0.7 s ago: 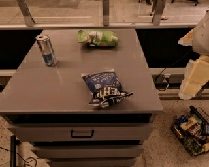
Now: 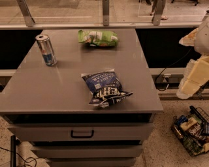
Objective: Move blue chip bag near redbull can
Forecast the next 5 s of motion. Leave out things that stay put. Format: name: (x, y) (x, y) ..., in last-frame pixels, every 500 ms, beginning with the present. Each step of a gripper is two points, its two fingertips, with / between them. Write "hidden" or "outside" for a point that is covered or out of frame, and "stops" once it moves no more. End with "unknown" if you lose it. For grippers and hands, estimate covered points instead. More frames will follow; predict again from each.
blue chip bag: (104, 88) (104, 88) (104, 88) (104, 88) (104, 88) (104, 88) (104, 88) (104, 88) (103, 87) (101, 84) (96, 76)
robot gripper: (181, 96)/(180, 42) (160, 98)/(167, 48) (140, 101)/(153, 53) (124, 103)/(143, 57) (121, 105)/(139, 59) (108, 109)/(127, 65) (100, 114)/(118, 70) (99, 113)/(114, 76) (98, 108)/(110, 79) (97, 97)/(107, 78) (93, 85)/(103, 69)

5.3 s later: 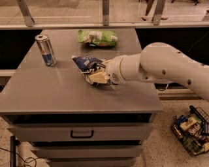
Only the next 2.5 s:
blue chip bag: (93, 70) (88, 62) (84, 56) (78, 55) (76, 55) (75, 54)
robot gripper: (89, 78)/(100, 64) (85, 69)/(95, 57) (80, 62)/(90, 51) (74, 60)/(84, 49) (72, 60)/(82, 49) (72, 60)/(82, 49)

